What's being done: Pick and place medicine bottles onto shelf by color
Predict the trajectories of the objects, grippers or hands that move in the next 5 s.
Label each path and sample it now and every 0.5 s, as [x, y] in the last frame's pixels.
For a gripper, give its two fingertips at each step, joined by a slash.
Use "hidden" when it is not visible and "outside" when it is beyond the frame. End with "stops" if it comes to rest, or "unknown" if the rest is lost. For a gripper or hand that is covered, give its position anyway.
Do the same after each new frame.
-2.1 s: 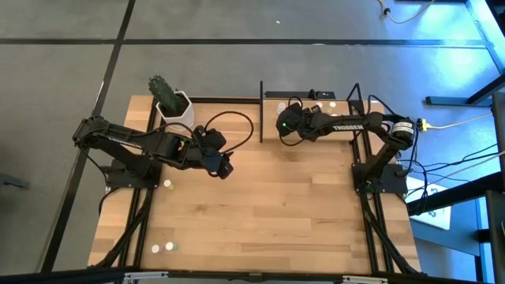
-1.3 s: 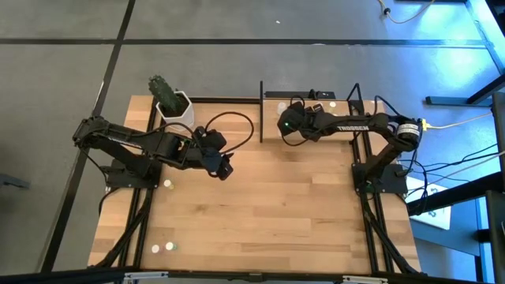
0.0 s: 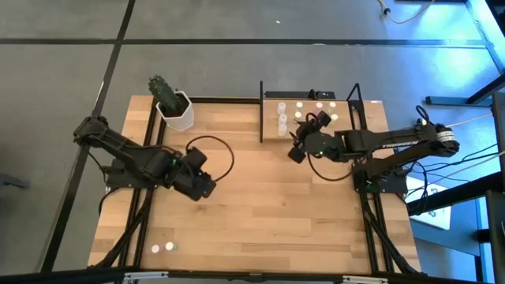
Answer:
robot's left gripper: [201, 168]/[210, 176] [191, 183]/[202, 189] [171, 182]/[180, 191] [172, 182]/[179, 192] [165, 179]/[172, 188] [164, 179]/[172, 187] [164, 179]/[172, 187] [164, 182]/[173, 189] [167, 184]/[174, 190] [174, 188]/[177, 191] [198, 184]/[201, 188]
robot's right gripper: [290, 132]/[297, 122] [290, 133]/[296, 124] [289, 133]/[295, 123] [286, 134]/[293, 125] [285, 135]/[292, 126] [285, 135]/[292, 126] [285, 135]/[292, 126] [285, 135]/[292, 126] [285, 135]/[292, 126] [284, 138]/[290, 128] [286, 158]/[289, 146]

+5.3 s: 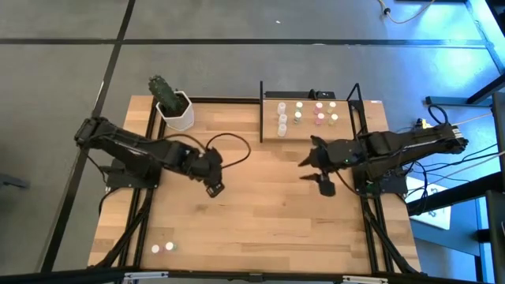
robot's left gripper: [215, 174]/[218, 178] [241, 171]/[243, 175] [253, 170]/[254, 174] [253, 174]/[254, 178] [254, 174]/[255, 178] [254, 174]/[256, 179] [254, 172]/[257, 181] [249, 161]/[252, 170] [236, 151]/[240, 162] [223, 148]/[229, 157] [223, 148]/[229, 157]
robot's right gripper: [300, 178]/[298, 166] [304, 183]/[302, 172] [306, 182]/[304, 171] [304, 174]/[304, 163] [304, 174]/[304, 163] [304, 174]/[304, 163] [304, 174]/[304, 163] [304, 174]/[304, 163] [303, 174]/[303, 163] [287, 172]/[286, 160] [263, 175]/[261, 164]

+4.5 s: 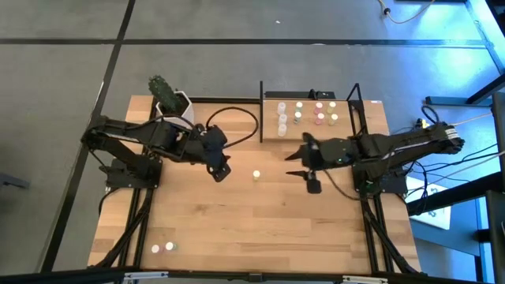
yellow medicine bottle with white cap: [256, 176] [256, 176] [256, 176] [256, 176] [256, 176] [256, 176] [256, 175] [258, 170] [269, 161] hidden hidden
robot's right gripper: [287, 172]/[286, 160] [263, 175]/[261, 164] [256, 183]/[253, 173] [257, 180]/[254, 171] [257, 178]/[255, 169] [257, 179]/[255, 170] [255, 178]/[254, 171] [254, 175]/[254, 170] [262, 167]/[263, 162] [294, 150]/[297, 145] [329, 132]/[335, 129]

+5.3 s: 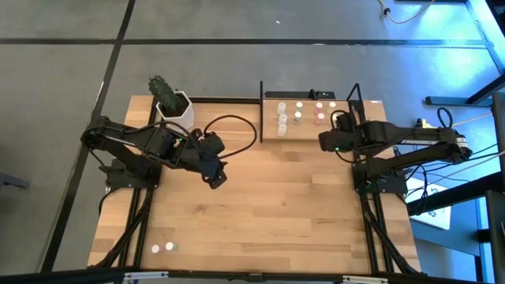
robot's right gripper: [333, 130]/[339, 128] [332, 132]/[338, 131] [333, 132]/[339, 132] [334, 131]/[340, 130] [333, 132]/[339, 132] [332, 133]/[339, 133] [332, 132]/[340, 132] [333, 128]/[341, 127] [331, 130]/[339, 129] [330, 160]/[338, 158] [330, 172]/[338, 171]

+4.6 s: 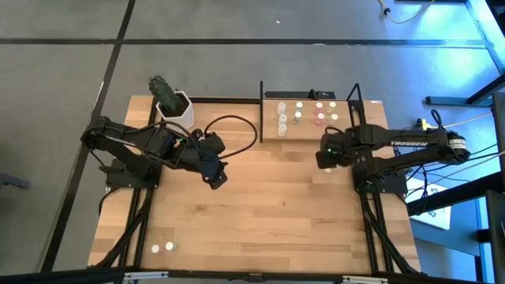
robot's right gripper: [330, 165]/[338, 164] [330, 172]/[338, 172] [325, 174]/[334, 174] [323, 171]/[332, 172] [327, 172]/[336, 174] [326, 173]/[334, 175] [325, 172]/[334, 174] [324, 170]/[333, 172] [322, 170]/[336, 173] [322, 168]/[335, 171] [321, 169]/[331, 171]

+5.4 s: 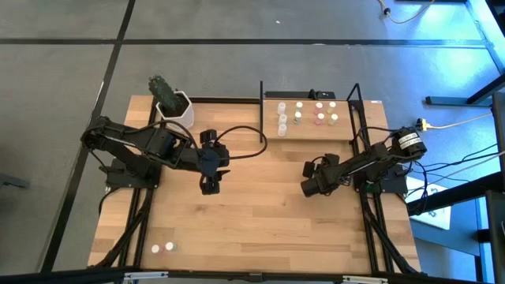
yellow medicine bottle with white cap: hidden hidden hidden hidden [321, 174] [323, 177] [323, 176] [324, 177] [327, 177] [330, 179] [328, 184]
robot's right gripper: [323, 169]/[328, 171] [319, 170]/[321, 170] [322, 160]/[325, 160] [322, 160]/[332, 171] [324, 157]/[332, 171] [322, 160]/[329, 173] [323, 161]/[330, 173] [323, 165]/[326, 170] [321, 167]/[325, 172] [315, 171]/[321, 174] [316, 186]/[322, 186]

